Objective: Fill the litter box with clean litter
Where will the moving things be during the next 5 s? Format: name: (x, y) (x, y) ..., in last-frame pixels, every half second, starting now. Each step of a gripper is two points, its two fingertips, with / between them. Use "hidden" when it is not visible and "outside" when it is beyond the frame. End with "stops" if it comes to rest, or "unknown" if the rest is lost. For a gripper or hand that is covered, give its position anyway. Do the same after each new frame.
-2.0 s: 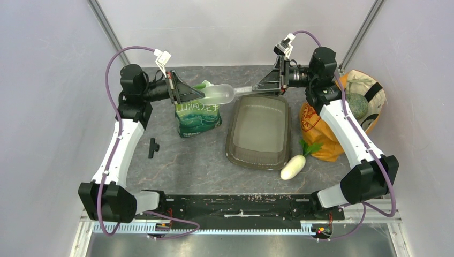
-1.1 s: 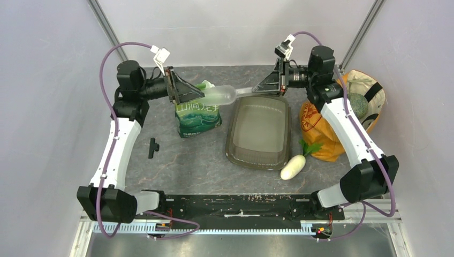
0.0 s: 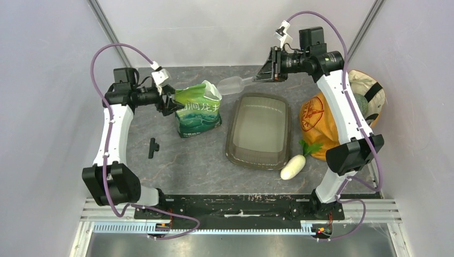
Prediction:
clear plastic scoop: (234, 84) (226, 87) (220, 92) (216, 99) (214, 102) (214, 102) (214, 104) (216, 110) (220, 109) (215, 113) (214, 113)
green litter bag: (198, 111) (199, 111) (199, 112) (200, 113) (200, 113) (198, 112) (194, 116) (194, 122) (196, 121) stops
robot's left gripper: (178, 93)/(184, 105) (184, 101)/(186, 107) (184, 103)/(184, 103) (178, 99)/(184, 112) (178, 107)/(186, 121) (184, 115)/(184, 115) (178, 110)/(178, 110) (182, 117)/(182, 117) (182, 117)/(182, 117) (188, 114)/(188, 114) (191, 115)/(191, 115)
robot's right gripper: (254, 79)/(256, 80) (241, 81)/(244, 81) (231, 89)/(234, 89) (223, 99)/(226, 98) (223, 98)/(226, 97) (224, 97)/(227, 97) (223, 100)/(227, 100) (224, 108)/(227, 107) (228, 105)/(231, 105) (218, 112)/(221, 112) (212, 114)/(214, 115)

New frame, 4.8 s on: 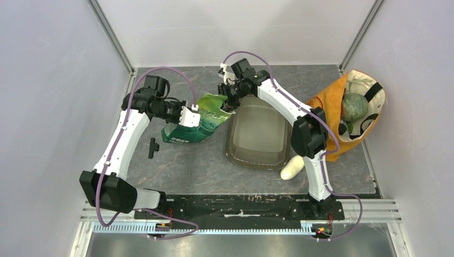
clear plastic scoop: (214, 113) (214, 111) (222, 107) (233, 104) (239, 101) (239, 97) (230, 105) (222, 111) (215, 110) (218, 105) (228, 102)
green litter bag: (198, 120) (199, 119) (206, 117) (209, 115) (210, 113) (210, 112) (210, 113) (207, 116) (204, 115) (208, 113) (208, 113)
robot's left gripper: (190, 116)/(190, 116) (191, 112)/(191, 112) (195, 111)/(195, 111) (196, 108)/(196, 108) (198, 107)/(198, 107) stops
robot's right gripper: (214, 114)/(217, 114) (213, 110)/(215, 112) (233, 102)/(235, 104) (250, 101)/(251, 103) (257, 99)/(258, 101) (260, 97)/(261, 100) (239, 105)/(242, 106) (225, 111)/(228, 111) (221, 102)/(223, 104) (234, 100)/(235, 103) (245, 100)/(246, 103)

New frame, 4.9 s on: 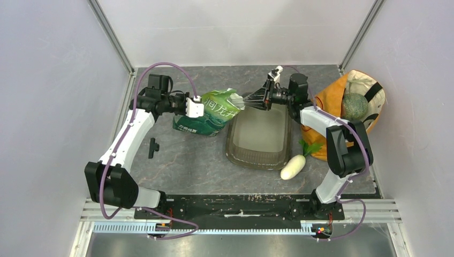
clear plastic scoop: (227, 102) (236, 102) (245, 101) (255, 106) (266, 112) (275, 117) (266, 98) (253, 94) (242, 102) (233, 108) (228, 111)
robot's right gripper: (244, 101)/(244, 103) (255, 101)/(255, 103) (265, 100)/(265, 103) (278, 101)/(278, 104) (293, 110)/(294, 113) (289, 111)/(292, 112) (283, 96)/(287, 95) (270, 90)/(273, 90) (250, 95)/(253, 95) (239, 103)/(242, 104) (232, 109)/(235, 110)

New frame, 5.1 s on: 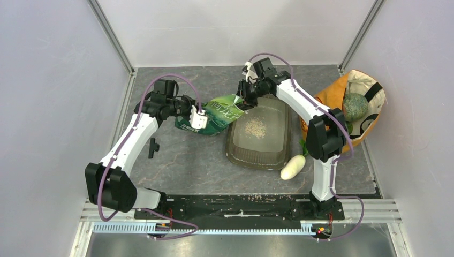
clear plastic scoop: (227, 111) (221, 110) (224, 105) (233, 101) (244, 100) (254, 101) (265, 108) (268, 104) (267, 94) (262, 89) (249, 99)
robot's right gripper: (230, 109)/(233, 111) (224, 104)/(226, 106) (233, 98)/(233, 101) (249, 99)/(250, 101) (264, 99)/(264, 102) (277, 101)/(277, 104) (291, 110)/(291, 112) (289, 115)/(292, 116) (285, 111)/(288, 110) (276, 86)/(279, 84) (260, 94)/(263, 93)

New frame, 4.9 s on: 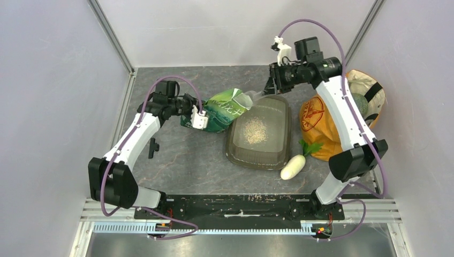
clear plastic scoop: (250, 98) (240, 105) (235, 107) (231, 110) (222, 107) (222, 104) (226, 102) (235, 100) (245, 98) (254, 97) (266, 107)
robot's right gripper: (263, 93)/(266, 93) (247, 99)/(250, 99) (239, 103)/(243, 104) (232, 108)/(235, 110) (222, 104)/(224, 107) (224, 98)/(225, 101) (241, 95)/(241, 98) (256, 95)/(256, 98) (265, 98)/(265, 101) (277, 98)/(277, 101) (291, 107)/(291, 110)

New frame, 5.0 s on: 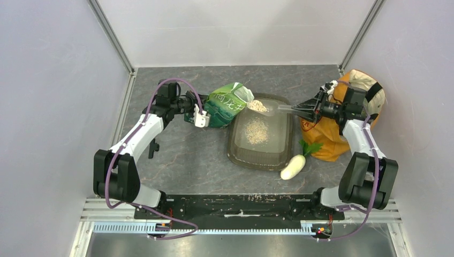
clear plastic scoop: (267, 108) (277, 123) (268, 111) (260, 99) (251, 92) (242, 102) (234, 107) (227, 105) (222, 99) (225, 94) (243, 92)
robot's right gripper: (292, 108)/(292, 111) (294, 116)/(296, 118) (289, 108)/(293, 107) (280, 82)/(284, 81) (263, 86)/(266, 86) (249, 96)/(252, 97) (238, 103)/(242, 104) (229, 102)/(231, 103) (223, 93)/(224, 95) (242, 88)/(243, 90) (261, 89)/(262, 92)

